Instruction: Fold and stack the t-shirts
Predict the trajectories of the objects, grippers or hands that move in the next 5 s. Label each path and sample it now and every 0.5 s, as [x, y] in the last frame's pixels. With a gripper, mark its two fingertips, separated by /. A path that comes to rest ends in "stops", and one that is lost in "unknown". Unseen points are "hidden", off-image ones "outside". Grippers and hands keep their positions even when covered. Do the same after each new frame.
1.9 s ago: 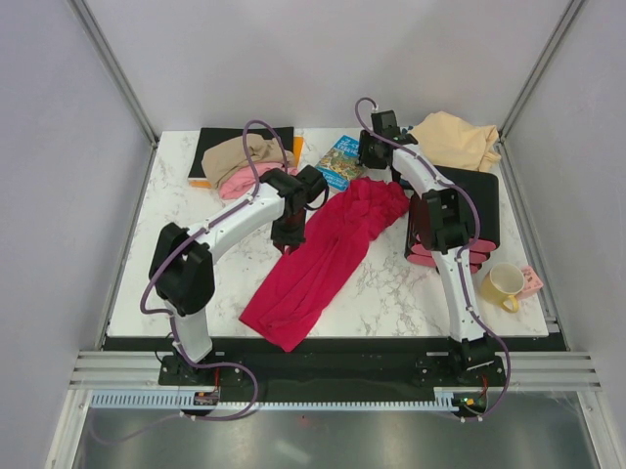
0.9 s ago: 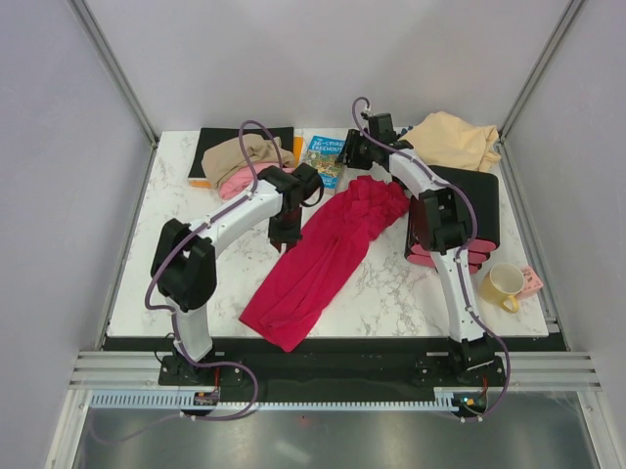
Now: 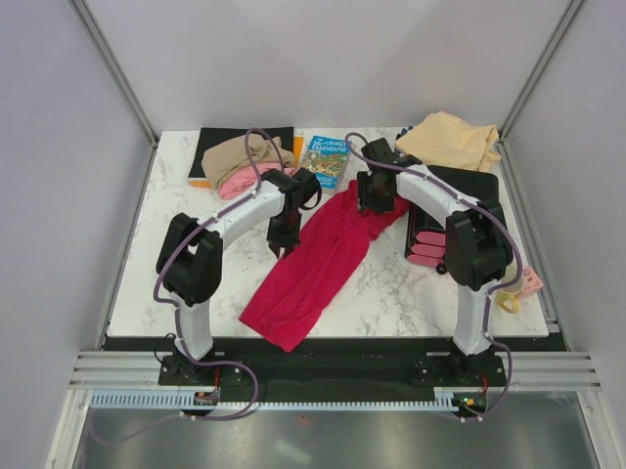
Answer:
robot's left gripper: [280, 256]/[284, 257] [275, 276]/[275, 276] [271, 296]/[271, 296] [271, 298]/[271, 298] [275, 294]/[275, 294] [279, 284]/[280, 284] [272, 268]/[274, 268] [268, 263]/[271, 264] [256, 236]/[259, 236] [262, 258]/[265, 258] [277, 273]/[280, 273]
robot's right gripper: [361, 213]/[375, 213] [364, 225]/[377, 224] [352, 212]/[365, 211] [347, 204]/[360, 204] [366, 225]/[380, 224] [367, 202]/[384, 202] [372, 206]/[390, 206] [370, 228]/[389, 229] [357, 232]/[375, 233] [348, 210]/[366, 210] [351, 206]/[368, 205]

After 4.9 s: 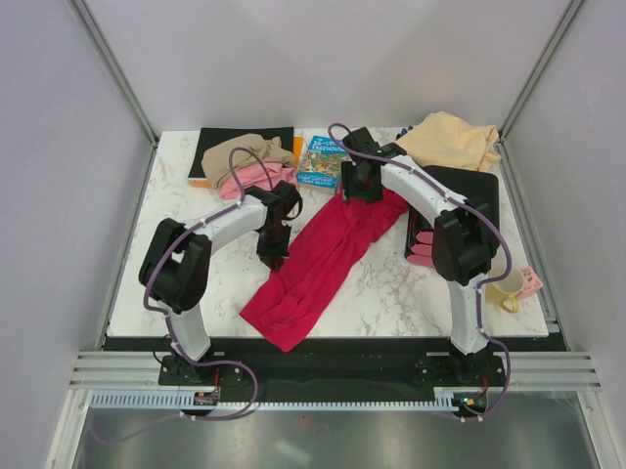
robot's left gripper: [276, 269]/[278, 270] [281, 281]/[282, 281] [281, 291]/[281, 291] [281, 296]/[281, 296] [283, 293]/[283, 293] [293, 275]/[294, 275] [293, 271]/[294, 271] [291, 240]/[294, 240] [250, 258]/[258, 257] [258, 282]/[270, 281] [257, 289]/[269, 287]
robot's right gripper: [349, 203]/[366, 203] [361, 210]/[378, 209] [361, 217]/[375, 216] [353, 215]/[368, 213] [349, 206]/[364, 206] [362, 200]/[377, 202] [366, 199]/[382, 201] [373, 169]/[391, 172] [357, 260]/[375, 262] [324, 288]/[344, 290] [304, 327]/[326, 325]

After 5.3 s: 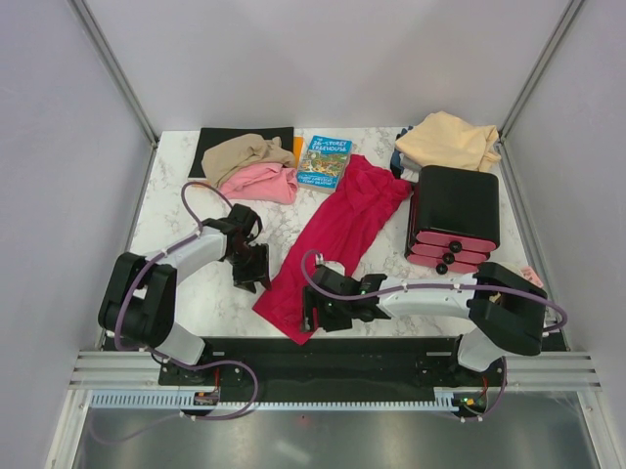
red t-shirt: [334, 247] [334, 247] [334, 247] [334, 247] [334, 247] [334, 247] [334, 247] [333, 247] [335, 239] [341, 223] [345, 217]
robot's left gripper: [256, 290]/[270, 288] [261, 292]/[275, 289] [261, 292]/[274, 289] [263, 293]/[274, 290] [264, 293]/[275, 291] [265, 293]/[275, 291] [265, 293]/[275, 291] [270, 294]/[270, 294] [271, 291]/[271, 291] [283, 244]/[283, 244] [299, 219]/[299, 219]
robot's right gripper: [302, 330]/[324, 329] [293, 329]/[314, 328] [298, 339]/[320, 338] [301, 346]/[324, 344] [298, 336]/[320, 335] [304, 328]/[326, 329] [293, 324]/[314, 326] [309, 327]/[309, 327] [307, 313]/[307, 313] [316, 283]/[316, 283] [340, 256]/[340, 256]

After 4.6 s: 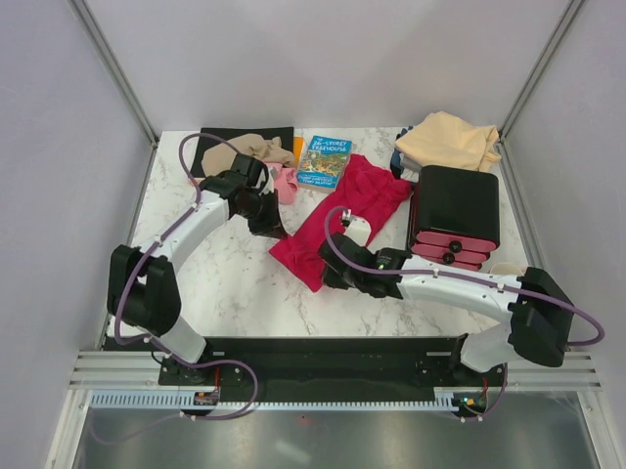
robot's left gripper: [285, 236]/[285, 236] [305, 216]/[305, 216] [319, 210]/[319, 210] [325, 214]/[325, 214] [331, 206]/[334, 205] [328, 206]/[334, 205] [315, 204]/[321, 203] [298, 235]/[305, 234] [304, 227]/[310, 226] [313, 242]/[315, 242] [308, 255]/[308, 255]
robot's right gripper: [323, 275]/[323, 275] [341, 253]/[341, 253] [348, 247]/[348, 247] [349, 245]/[349, 245] [355, 237]/[360, 239] [361, 231]/[367, 233] [358, 220]/[363, 221] [329, 249]/[336, 249] [333, 256]/[339, 256] [335, 264]/[341, 264] [334, 265]/[334, 265]

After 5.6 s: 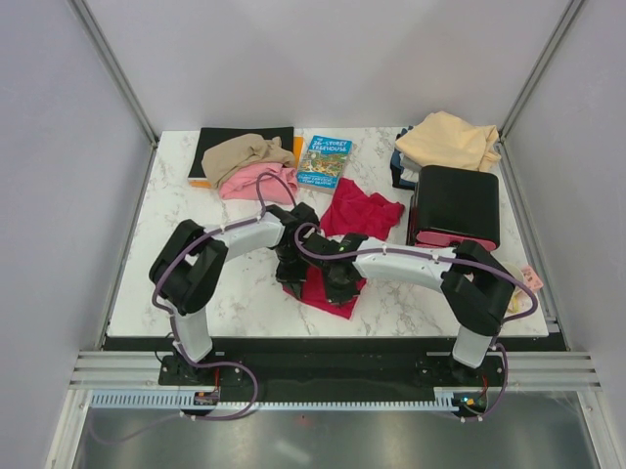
red t-shirt: [344, 248] [355, 261] stops
robot's left gripper: [301, 298]/[301, 298] [311, 322]/[311, 322] [322, 295]/[326, 297] [320, 296]/[324, 297] [319, 298]/[323, 299] [319, 298]/[322, 299] [321, 296]/[321, 296] [316, 294]/[316, 294] [316, 285]/[316, 285] stops
robot's right gripper: [337, 305]/[337, 305] [362, 323]/[364, 323] [356, 297]/[370, 295] [377, 305]/[396, 302] [366, 303]/[385, 299] [374, 303]/[374, 303] [373, 297]/[373, 297] [375, 291]/[375, 291] [377, 275]/[377, 275] [377, 267]/[377, 267] [382, 256]/[382, 256]

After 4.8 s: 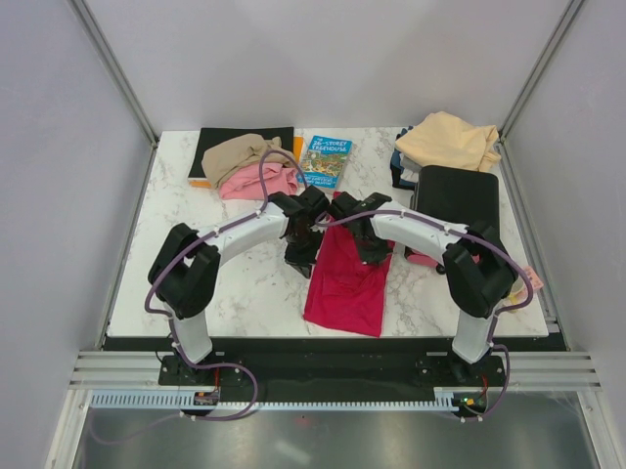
red t-shirt: [352, 266] [361, 261] [361, 261] [361, 261] [360, 260] [359, 258] [358, 257] [357, 256] [354, 254] stops
robot's left gripper: [311, 278]/[311, 278] [321, 297]/[321, 297] [324, 293]/[324, 293] [333, 287]/[333, 287] [338, 287]/[338, 287] [338, 284]/[338, 284] [337, 268]/[337, 268] [328, 244]/[328, 244] [320, 255]/[334, 258] [326, 270]/[336, 273] [320, 271]/[330, 273]
robot's right gripper: [379, 264]/[379, 264] [379, 247]/[381, 247] [372, 225]/[377, 225] [389, 273]/[389, 273] [375, 291]/[375, 291] [366, 298]/[366, 298] [365, 298]/[365, 298] [363, 298]/[363, 298] [353, 296]/[357, 296] stops

